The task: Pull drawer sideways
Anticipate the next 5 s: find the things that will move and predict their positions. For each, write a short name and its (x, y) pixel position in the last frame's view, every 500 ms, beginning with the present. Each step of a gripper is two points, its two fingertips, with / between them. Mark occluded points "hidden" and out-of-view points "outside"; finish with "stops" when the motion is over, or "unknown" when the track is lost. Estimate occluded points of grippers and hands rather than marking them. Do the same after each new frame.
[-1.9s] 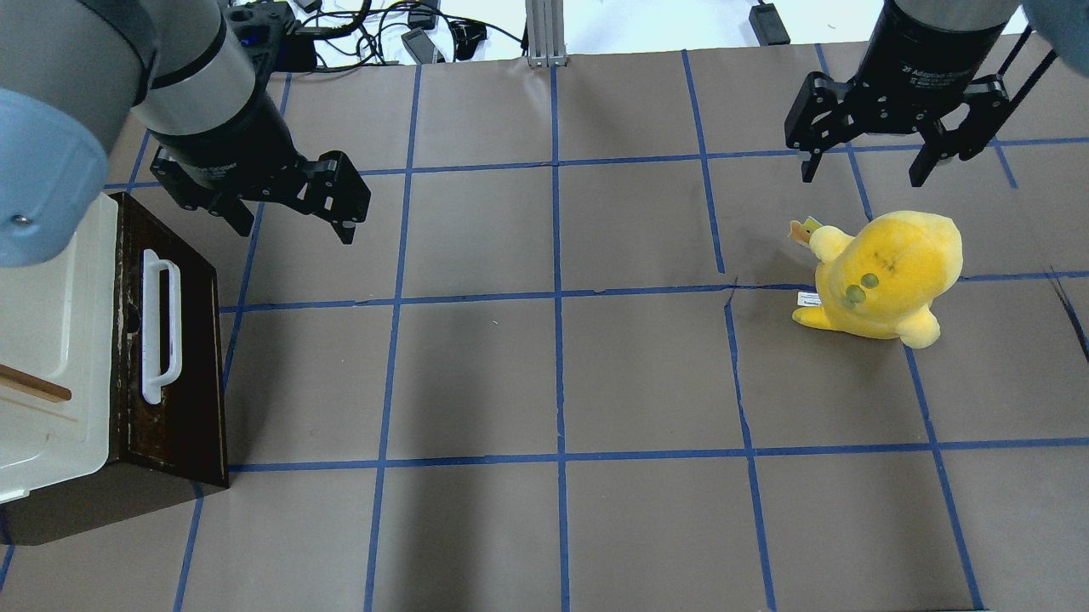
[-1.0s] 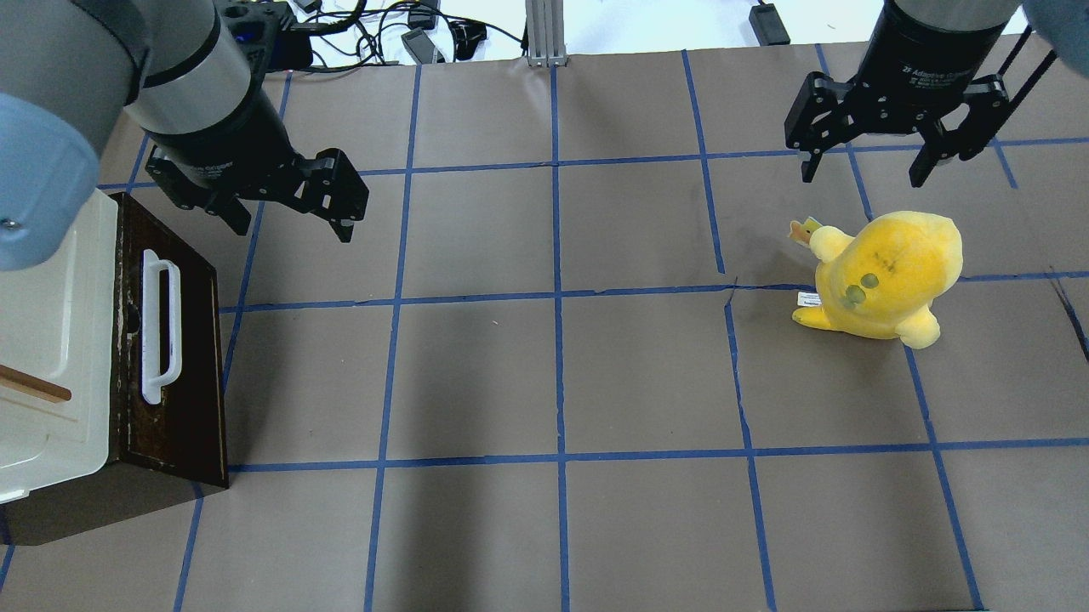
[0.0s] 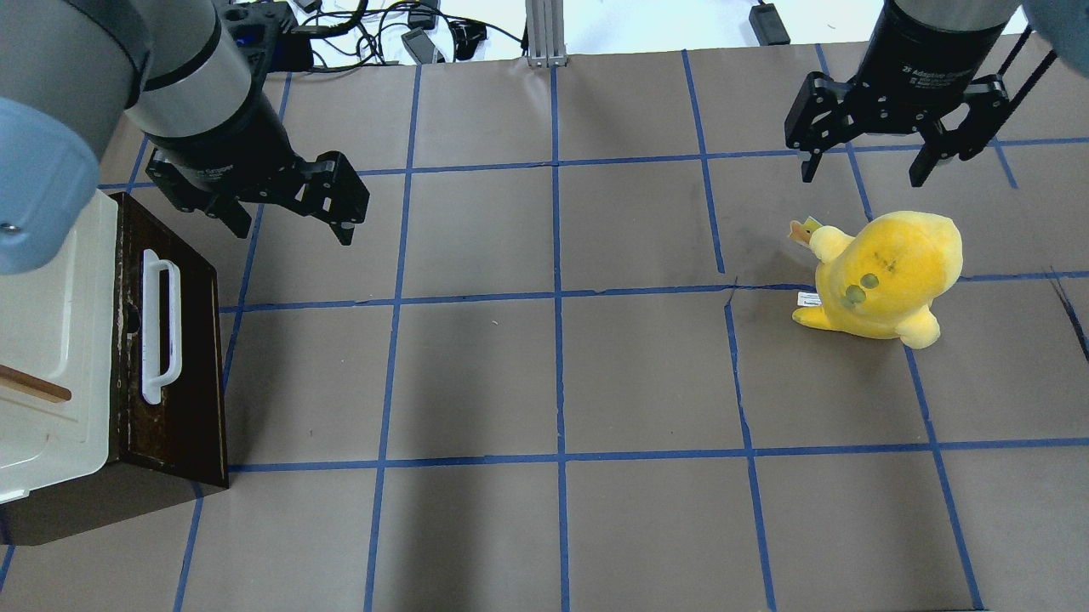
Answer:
robot's left gripper: (252, 231)/(346, 236) (259, 242)/(352, 246) (284, 305)/(365, 313) (242, 333)/(320, 351) (179, 323)/(250, 358) (169, 309)/(228, 353) (142, 307)/(199, 353) (143, 316)/(191, 354) (156, 332)/(173, 345) (169, 330)/(186, 343) (192, 325)/(207, 339)

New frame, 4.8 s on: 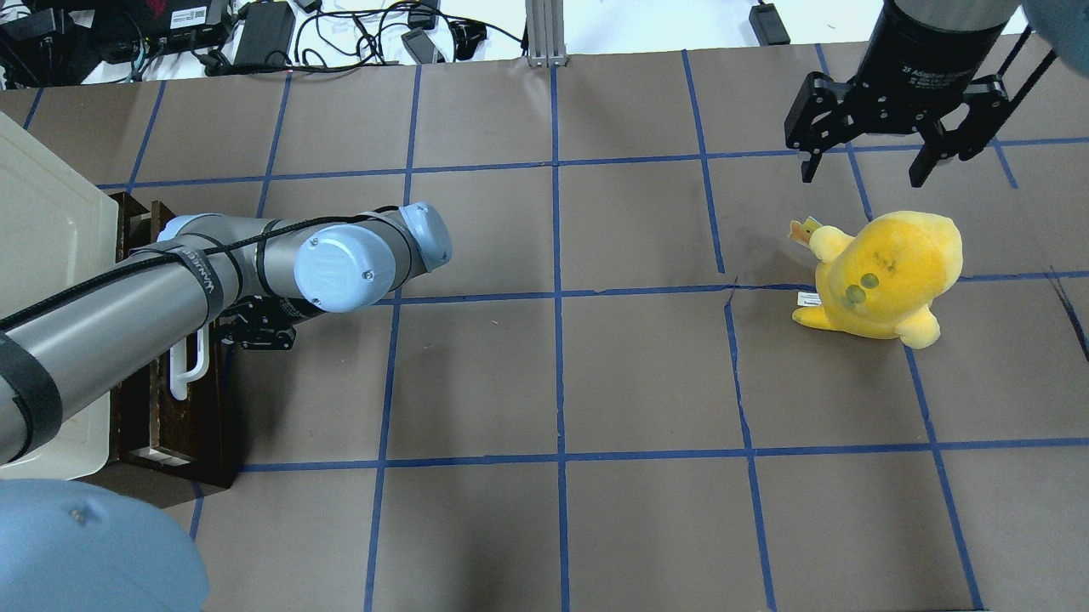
dark wooden drawer with white handle: (163, 333) (171, 333) (178, 333) (184, 333) (189, 333) stops
robot's left gripper: (183, 327)/(199, 340) (200, 324)/(215, 337) (216, 321)/(230, 334) (227, 318)/(241, 331) (241, 312)/(255, 326) (255, 313)/(268, 327) (256, 309)/(274, 327) (255, 277)/(311, 319) (294, 276)/(379, 300) (283, 272)/(381, 278) (267, 229)/(359, 225)

